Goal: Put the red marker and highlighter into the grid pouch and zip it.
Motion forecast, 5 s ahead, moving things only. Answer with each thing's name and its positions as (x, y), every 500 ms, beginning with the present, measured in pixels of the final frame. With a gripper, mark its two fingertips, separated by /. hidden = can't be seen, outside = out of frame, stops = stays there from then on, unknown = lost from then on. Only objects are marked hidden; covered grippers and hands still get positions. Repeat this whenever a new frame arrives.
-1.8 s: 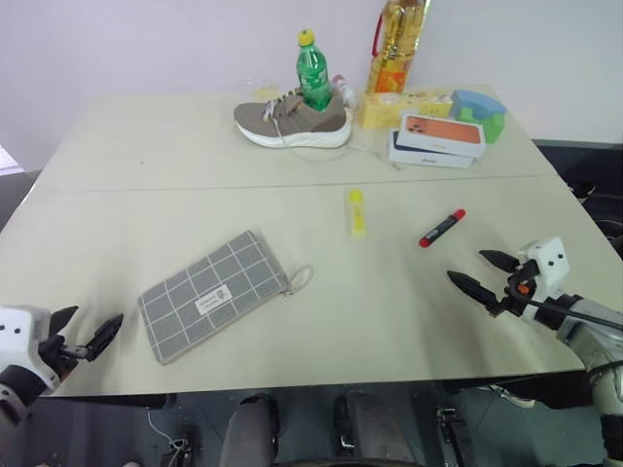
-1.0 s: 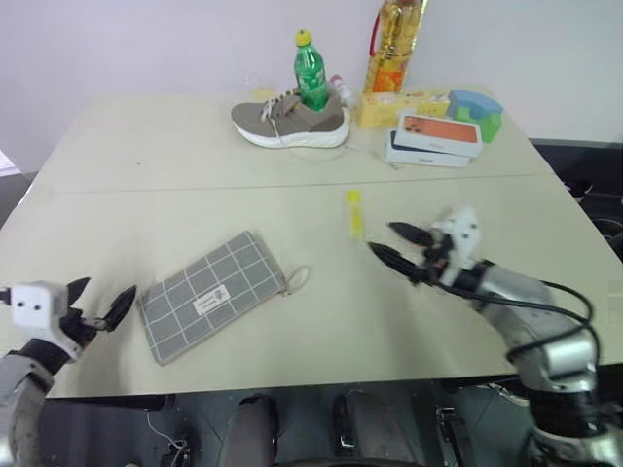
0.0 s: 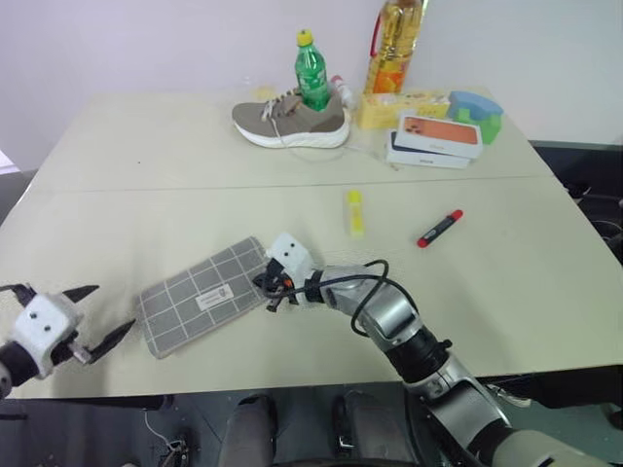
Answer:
gray grid pouch: (208, 297) (208, 297) (238, 272) (268, 247) (299, 239) (306, 236) (317, 226) (334, 212) (350, 197) (331, 190) (307, 187)
left gripper: (98, 286)/(135, 319) (142, 303)/(152, 354) (191, 284)/(197, 316) (239, 265)/(241, 278) (273, 257)/(274, 265) (280, 256)/(283, 263) (289, 245)/(292, 252) (303, 230)/(307, 237) (317, 214)/(321, 221) (301, 207)/(306, 213) (279, 206)/(284, 213)
right gripper: (253, 281)/(257, 277) (251, 279)/(255, 275) (292, 254)/(301, 245) (333, 229)/(347, 215) (360, 245)/(388, 222) (358, 243)/(389, 224) (344, 239)/(369, 225) (325, 243)/(339, 234) (306, 247)/(310, 243) (314, 240)/(325, 236) (328, 233)/(346, 229)

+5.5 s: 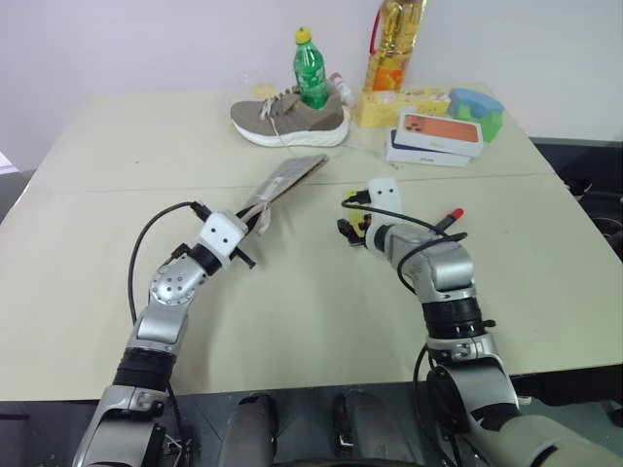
gray grid pouch: (282, 185) (293, 187) (305, 185) (312, 182) (312, 183) (313, 185) (326, 213) (343, 250) (337, 232) (333, 222) (333, 219)
yellow highlighter: (356, 213) (367, 195) (375, 181) (368, 184) (370, 177) (367, 180) (356, 219) (350, 258) hidden hidden hidden
red and black marker: (441, 228) (441, 228) (441, 228) (441, 228) (441, 228) (441, 228) (441, 228) (441, 228) (441, 228) (441, 228) (452, 221)
left gripper: (257, 205)/(262, 212) (266, 207)/(271, 213) (276, 206)/(282, 213) (281, 202)/(287, 210) (281, 204)/(287, 212) (283, 207)/(288, 214) (295, 230)/(297, 238) (312, 255)/(312, 264) (308, 241)/(309, 249) (304, 233)/(307, 241) (304, 230)/(307, 238)
right gripper: (341, 226)/(368, 222) (363, 212)/(378, 205) (377, 200)/(389, 189) (372, 203)/(385, 192) (373, 198)/(386, 185) (372, 200)/(385, 188) (362, 231)/(368, 218) (350, 267)/(354, 244) (414, 217)/(422, 209) (433, 217)/(448, 212) (441, 223)/(454, 218)

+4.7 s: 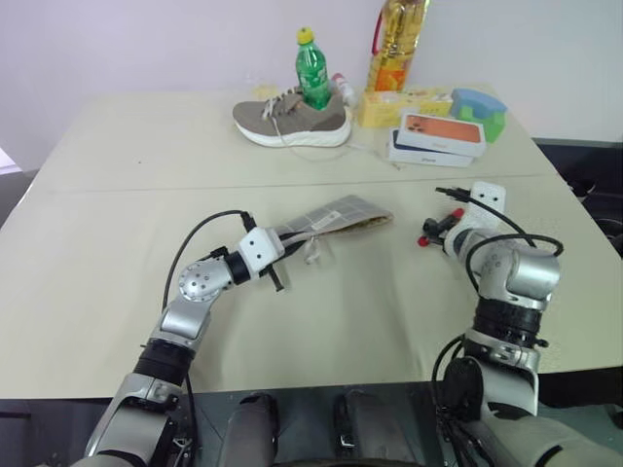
gray grid pouch: (332, 220) (333, 218) (337, 218) (342, 219) (354, 228) (358, 234) (352, 218) (351, 199) (353, 204) stops
red and black marker: (441, 228) (459, 216) (436, 220) (412, 223) (392, 232) hidden hidden hidden hidden hidden hidden
left gripper: (304, 232)/(307, 239) (305, 230)/(308, 237) (306, 229)/(310, 237) (308, 228)/(311, 236) (322, 239)/(323, 247) (331, 245)/(331, 253) (321, 227)/(324, 236) (316, 209)/(320, 217) (316, 213)/(320, 221) stops
right gripper: (428, 230)/(447, 223) (450, 219)/(459, 214) (425, 221)/(431, 216) (400, 223)/(403, 218) (374, 237)/(376, 230) (355, 247)/(361, 229) (347, 230)/(363, 194) (320, 234)/(342, 205) (323, 228)/(336, 209) (326, 220)/(328, 216) (336, 223)/(338, 219)

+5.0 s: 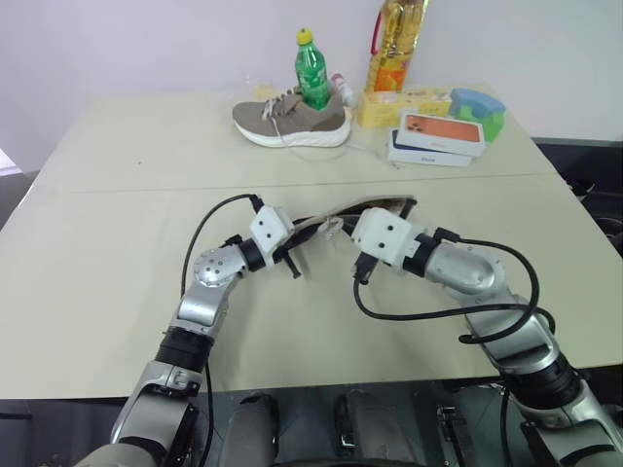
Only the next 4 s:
gray grid pouch: (353, 209) (351, 210) (351, 211) (350, 211) (351, 211) (351, 210) (350, 210) (341, 213) (330, 213)
left gripper: (314, 217)/(318, 225) (312, 218)/(316, 226) (312, 218)/(316, 226) (312, 218)/(316, 226) (312, 218)/(316, 226) (312, 218)/(316, 226) (312, 218)/(316, 226) (306, 218)/(311, 225) (291, 219)/(296, 226)
right gripper: (336, 223)/(338, 219) (362, 203)/(364, 198) (336, 248)/(349, 216) (332, 256)/(342, 229) (339, 245)/(346, 238) (330, 249)/(348, 236) (334, 236)/(340, 234) (376, 222)/(380, 219) (433, 206)/(436, 203)

